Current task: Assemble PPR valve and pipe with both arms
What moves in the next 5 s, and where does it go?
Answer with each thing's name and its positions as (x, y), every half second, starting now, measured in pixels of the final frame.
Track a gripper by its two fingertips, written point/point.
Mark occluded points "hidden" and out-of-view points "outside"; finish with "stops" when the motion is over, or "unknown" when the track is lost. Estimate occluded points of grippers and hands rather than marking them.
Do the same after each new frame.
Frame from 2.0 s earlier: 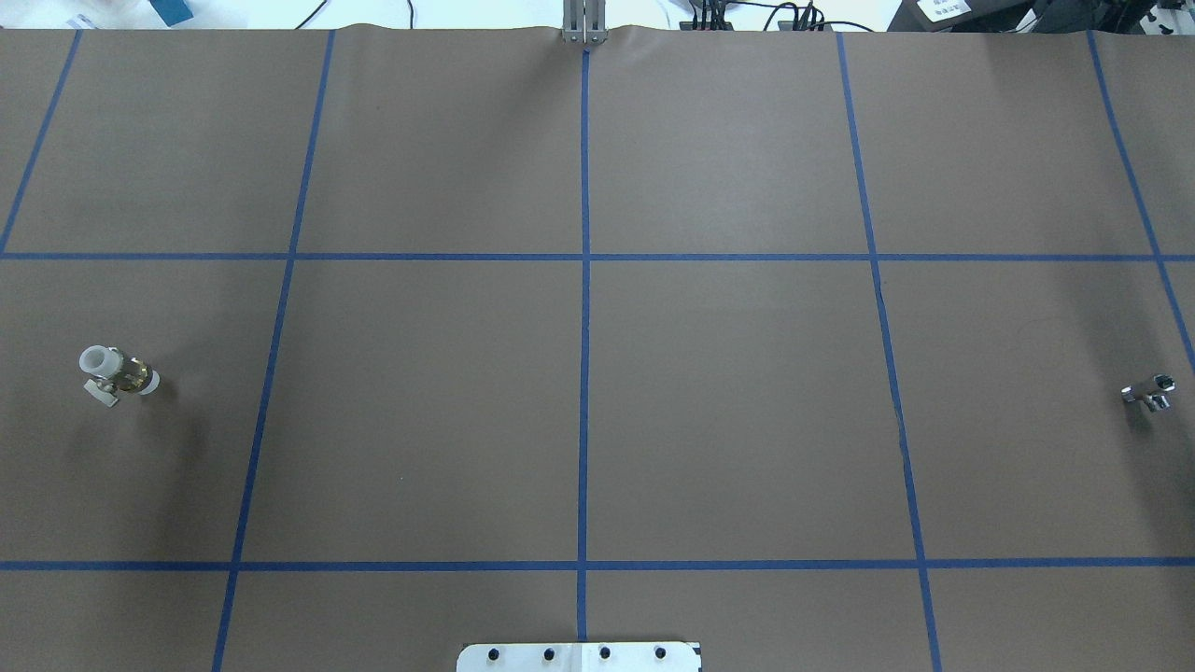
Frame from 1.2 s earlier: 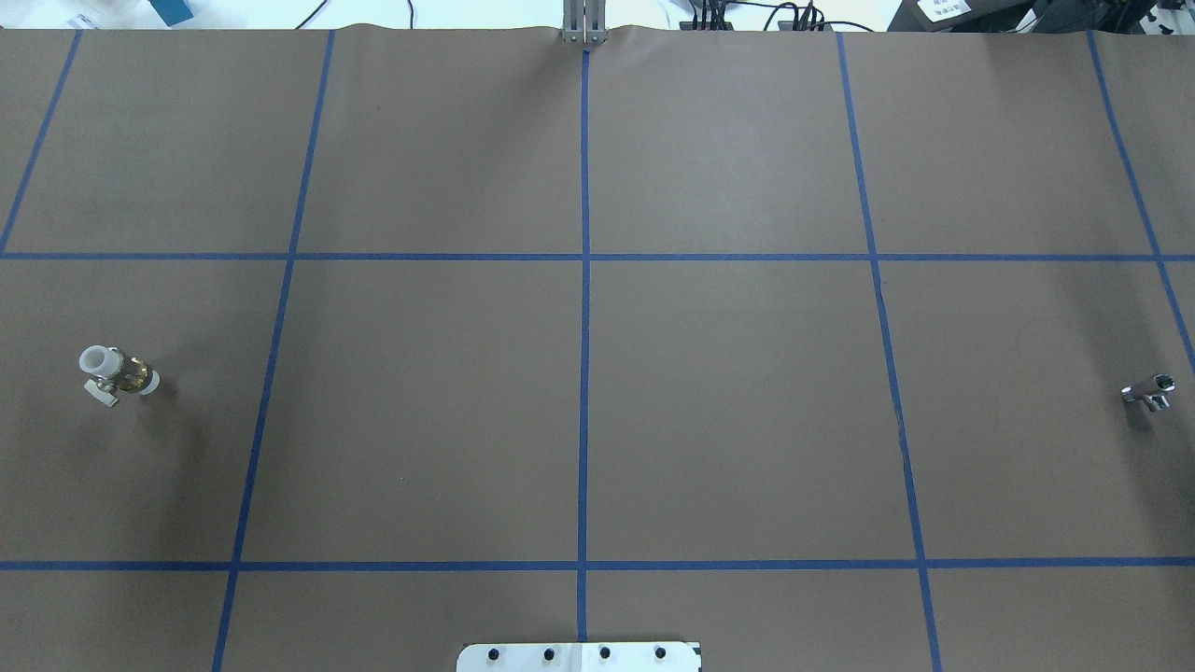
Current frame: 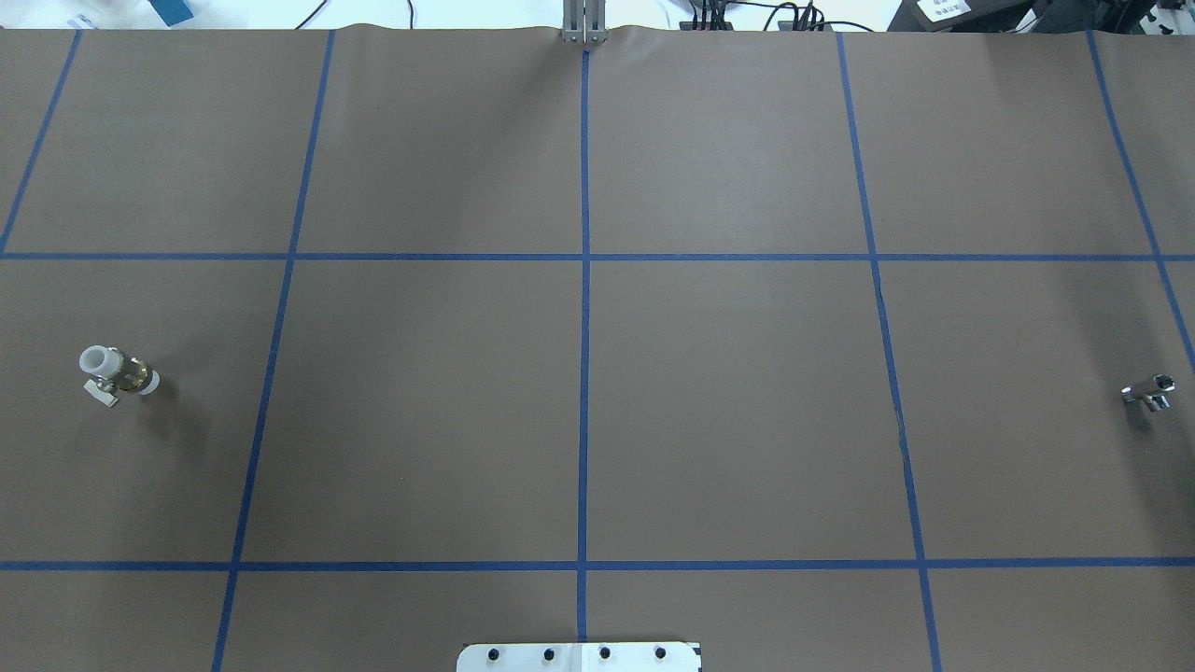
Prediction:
white and brass PPR valve: (119, 373) (119, 373) (119, 373) (119, 373) (119, 373) (119, 373) (119, 373) (119, 373) (119, 373) (120, 373) (163, 350)
robot's left gripper: outside outside/(49, 287) (27, 333)/(104, 332) (50, 345)/(126, 346) (60, 351)/(135, 353) (69, 363)/(143, 366) (76, 368)/(147, 372) (82, 369)/(145, 373) (89, 371)/(141, 374) (97, 372)/(134, 374) (113, 362)/(149, 364)

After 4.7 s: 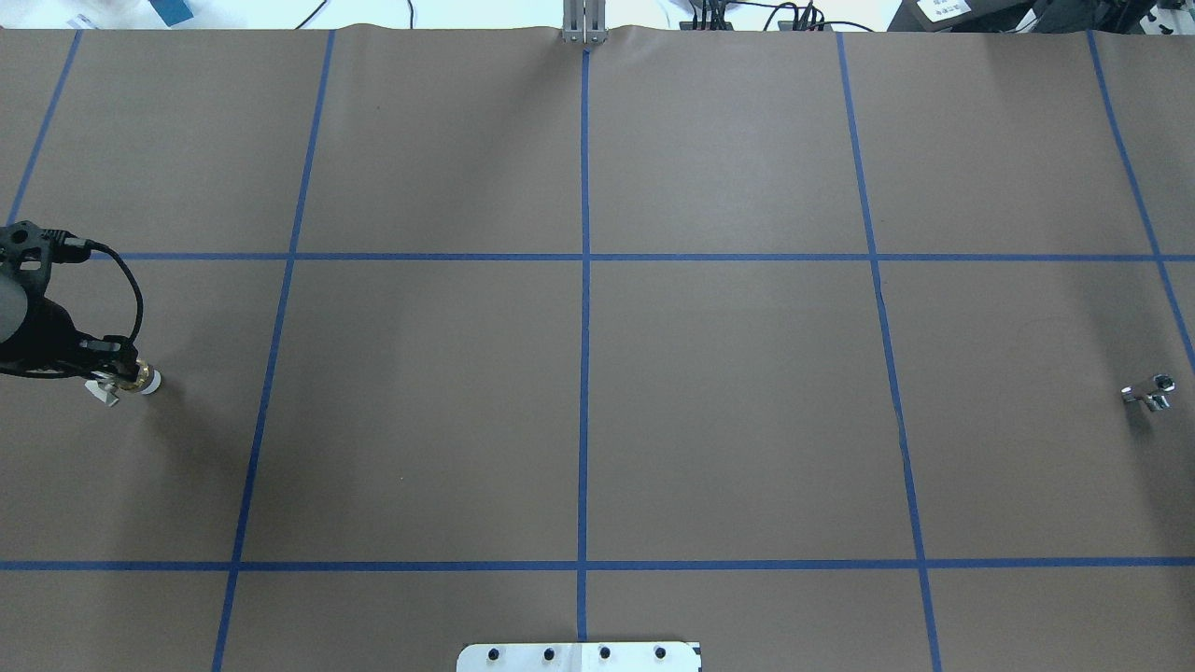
white and brass PPR valve: (121, 373) (193, 333) (317, 316) (450, 311) (569, 301) (586, 293) (582, 294) (580, 297) (579, 300) stops
robot's left gripper: (99, 372)/(135, 374) (142, 339)/(180, 341) (298, 305)/(338, 305) (485, 320)/(524, 317) (557, 297)/(593, 295) (572, 290)/(606, 288) (565, 290)/(599, 289) (565, 291)/(598, 290) (564, 296)/(597, 295) (566, 299)/(598, 299) (552, 301)/(611, 300)

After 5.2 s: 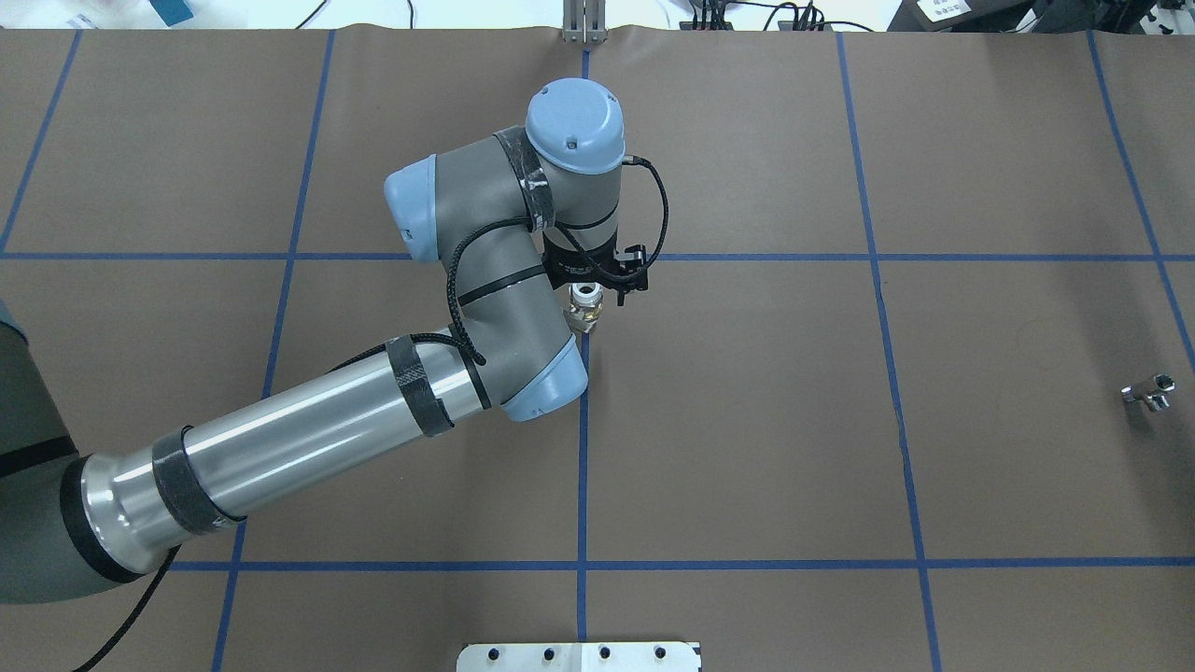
robot's left gripper: (548, 297)/(618, 297) (535, 242)/(612, 237) (385, 239)/(468, 240) (345, 242)/(428, 246) (333, 248)/(417, 252) stops
robot's right gripper: outside outside outside (1172, 270)/outside (1157, 298)/outside (1147, 356)/outside (1126, 374)/(1187, 361) (1123, 384)/(1181, 371) (1121, 391)/(1173, 380) (1122, 394)/(1162, 385) (1123, 396)/(1162, 387)

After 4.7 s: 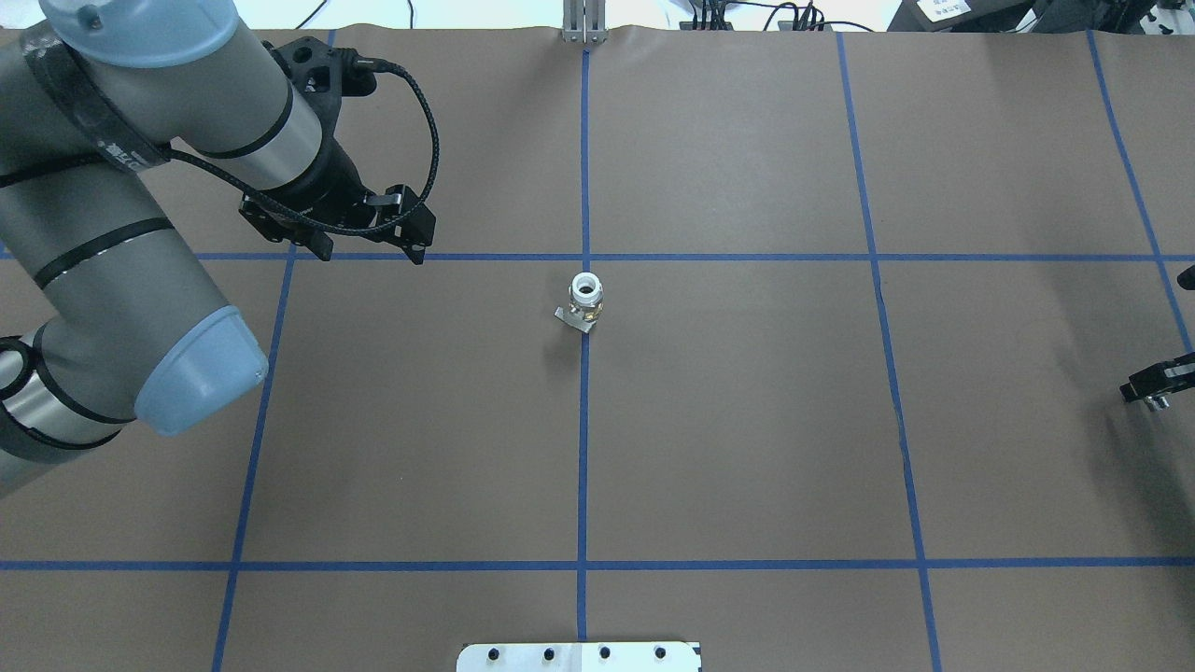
chrome pipe fitting: (1150, 392) (1150, 392) (1150, 392) (1151, 390) (1152, 383) (1128, 320) (1006, 207) (822, 217) (719, 231) hidden hidden
robot's left gripper: (334, 252)/(418, 255) (335, 253)/(418, 256) (335, 253)/(418, 257) (335, 254)/(418, 258) (335, 254)/(418, 257) (330, 253)/(413, 258) (264, 226)/(343, 243) (121, 204)/(195, 233) (62, 208)/(135, 239) stops
robot's right gripper: (1122, 395)/(1162, 386) (1123, 396)/(1161, 388) (1127, 396)/(1155, 389) (1130, 395)/(1152, 391) (1132, 393)/(1150, 389) (1125, 319)/(1145, 319) (1011, 194)/(1036, 195) (809, 214)/(836, 215) (641, 240)/(666, 241) (588, 258)/(611, 259) (573, 267)/(596, 267)

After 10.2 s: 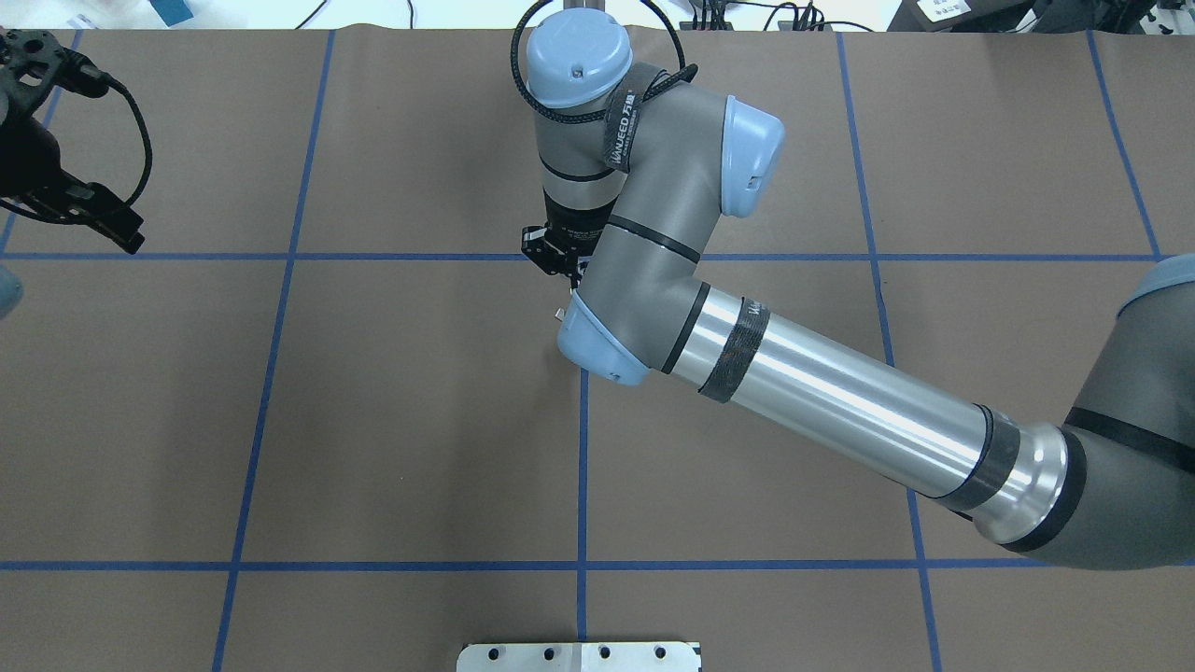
robot's left gripper: (62, 217)/(135, 246) (63, 215)/(136, 244) (63, 216)/(136, 245) (64, 217)/(137, 246) (64, 217)/(137, 246) (64, 217)/(137, 246) (64, 217)/(137, 246) (64, 217)/(137, 246) (52, 205)/(125, 234) outside outside
robot's right gripper: (576, 286)/(597, 286) (576, 287)/(597, 286) (576, 288)/(598, 287) (574, 287)/(596, 287) (574, 287)/(597, 287) (567, 286)/(604, 285) (565, 286)/(604, 285) (542, 255)/(618, 257) (668, 188)/(757, 185) (990, 151)/(1078, 128) outside

